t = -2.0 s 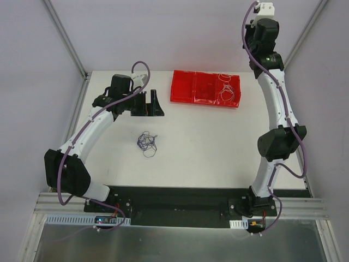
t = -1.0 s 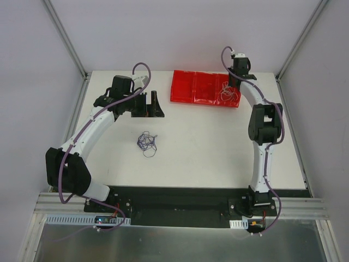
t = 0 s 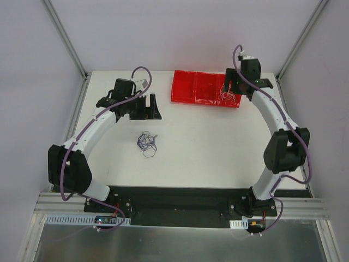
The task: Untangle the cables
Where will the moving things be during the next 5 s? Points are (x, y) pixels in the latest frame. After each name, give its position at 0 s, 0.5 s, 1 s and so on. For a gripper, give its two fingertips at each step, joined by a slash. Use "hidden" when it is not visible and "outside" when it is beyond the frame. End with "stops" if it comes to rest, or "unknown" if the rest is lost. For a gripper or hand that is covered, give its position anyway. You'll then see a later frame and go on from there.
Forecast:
thin purple cable: (147, 144) (147, 144) (147, 144) (147, 144) (174, 127) (208, 107) (242, 86) (192, 108) (206, 94) (192, 62) (197, 53)
thin purple cable: (146, 141) (146, 141) (146, 141) (145, 141) (145, 139) (146, 136) (146, 134) stops
thin purple cable: (147, 141) (147, 141) (147, 141) (146, 141) (147, 138) (149, 135) (150, 132) stops
robot's left gripper: (147, 117)/(161, 117) (136, 143)/(147, 141) (121, 149)/(133, 141) (122, 152)/(136, 141) (141, 150)/(155, 141) (150, 142)/(154, 139) (145, 140)/(148, 137) (138, 136)/(148, 129) (141, 119)/(153, 113) (144, 118)/(155, 114) (144, 119)/(155, 114)
robot's right gripper: (224, 89)/(239, 91) (155, 138)/(163, 138) (146, 149)/(154, 151) (141, 145)/(147, 147) (155, 147)/(155, 147) (180, 109)/(180, 109) (231, 70)/(231, 70) (216, 85)/(216, 85) (201, 68)/(201, 68) (197, 40)/(197, 40) (195, 31)/(195, 31)

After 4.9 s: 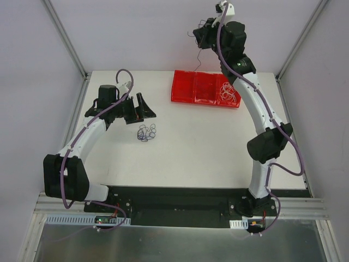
thin purple cable: (197, 54) (193, 51) (194, 56) (193, 55) (190, 67) (186, 84) (185, 87) stops
robot's left gripper: (144, 119)/(155, 114) (144, 119)/(155, 115) (144, 119)/(155, 115) (144, 119)/(155, 114) (144, 119)/(155, 114) (144, 119)/(155, 114) (144, 119)/(155, 114) (143, 121)/(154, 116) (139, 133)/(148, 128) (144, 132)/(148, 129) (146, 134)/(150, 132)
robot's right gripper: (195, 31)/(195, 31) (195, 29)/(195, 29) (193, 38)/(193, 38) (194, 29)/(194, 29) (190, 48)/(190, 48) (182, 80)/(182, 80) (182, 87)/(186, 87) (184, 83)/(196, 82) (159, 130)/(168, 127) (155, 126)/(160, 125) (156, 123)/(161, 123)

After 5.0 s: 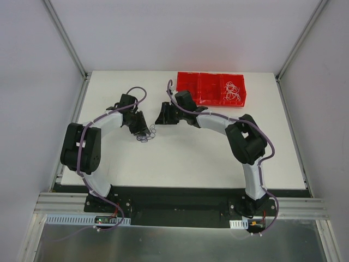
thin purple cable: (144, 135) (145, 135) (127, 120) (116, 108) (135, 110) (137, 110) (139, 110) (141, 111) (143, 111) (147, 112) (144, 104)
thin purple cable: (147, 134) (148, 135) (130, 124) (119, 115) (140, 114) (140, 115) (140, 117) (141, 120) (142, 122) (148, 122) (150, 120)
robot's left gripper: (147, 134)/(150, 133) (146, 130)/(146, 129) (143, 120)/(143, 119) (112, 93)/(113, 93) (133, 99)/(133, 99) (140, 101)/(140, 101) (143, 102)/(143, 101) (140, 90)/(140, 90) (144, 97)/(144, 97) (147, 99)/(148, 99) (149, 99)/(149, 99)
robot's right gripper: (156, 123)/(161, 123) (150, 127)/(158, 129) (153, 135)/(153, 135) (172, 126)/(178, 125) (147, 111)/(156, 102) (139, 110)/(147, 104) (142, 103)/(151, 100) (161, 130)/(172, 126) (155, 109)/(164, 100) (152, 114)/(153, 104) (136, 119)/(136, 114)

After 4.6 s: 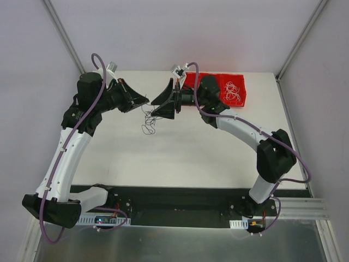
thin purple cable: (148, 112) (142, 101) (136, 91) (137, 90) (142, 91) (141, 91) (139, 84) (141, 94) (154, 115) (162, 126) (163, 128)
thin purple cable: (150, 122) (150, 119) (150, 116) (149, 125) (148, 123) (146, 132) (154, 133) (173, 150) stops
robot's left gripper: (148, 99)/(149, 99) (149, 98)/(149, 98) (136, 74)/(136, 74) (140, 75)/(140, 75) (141, 77)/(141, 76) (142, 73)/(143, 73) (138, 67)/(138, 67) (138, 75)/(139, 75) (160, 104)/(160, 104) (159, 117)/(167, 112) (138, 114)/(152, 107)
robot's right gripper: (151, 114)/(151, 104) (133, 123)/(133, 119) (152, 137)/(156, 136) (156, 127)/(162, 119) (145, 128)/(155, 117) (140, 124)/(149, 114) (157, 137)/(157, 137) (176, 140)/(187, 135) (188, 130)/(201, 125) (180, 128)/(192, 124) (159, 125)/(171, 118)

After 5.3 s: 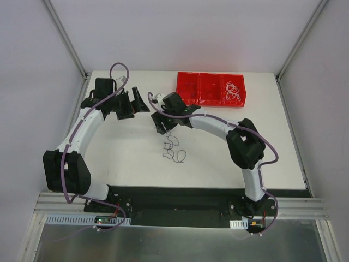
thin purple cable: (164, 128) (167, 123) (179, 82) (186, 86) (187, 88) stops
thin purple cable: (174, 150) (174, 150) (174, 150) (174, 150) (174, 150) (174, 150) (174, 150) (174, 150) (173, 144) (171, 136) (165, 135)
robot's left gripper: (135, 115)/(149, 110) (133, 119)/(147, 113) (135, 120)/(149, 114) (137, 120)/(150, 114) (138, 120)/(150, 114) (152, 125)/(160, 122) (165, 142)/(171, 140) (163, 145)/(168, 144) (160, 142)/(160, 142) (139, 124)/(140, 124) (129, 124)/(130, 124)
robot's right gripper: (159, 131)/(167, 124) (168, 118)/(168, 118) (182, 77)/(182, 77) (187, 75)/(187, 75) (184, 82)/(191, 81) (186, 101)/(199, 98) (181, 156)/(190, 154) (180, 152)/(184, 152) (193, 147)/(193, 147) (221, 135)/(221, 135) (239, 132)/(239, 132)

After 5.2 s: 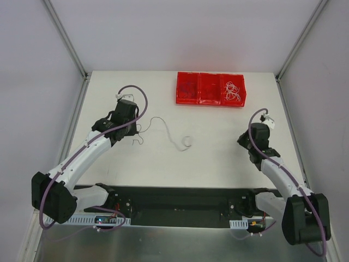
thin purple cable: (162, 134) (161, 146) (166, 150) (167, 151) (166, 132) (165, 96) (173, 81) (190, 85) (190, 87) (189, 90) (188, 91)
robot's left gripper: (132, 129)/(132, 129) (145, 144)/(145, 144) (150, 138)/(151, 138) (151, 137)/(152, 137) (152, 142)/(152, 142) (150, 133)/(161, 134) (139, 122)/(153, 122) (141, 123)/(154, 124) stops
robot's right gripper: (240, 136)/(240, 136) (211, 125)/(218, 126) (170, 131)/(176, 137) (155, 129)/(158, 135) (162, 114)/(162, 114) (165, 78)/(165, 78) (175, 56)/(175, 56) (193, 65)/(193, 65) (187, 73)/(187, 73) (186, 90)/(186, 90) (183, 82)/(187, 82)

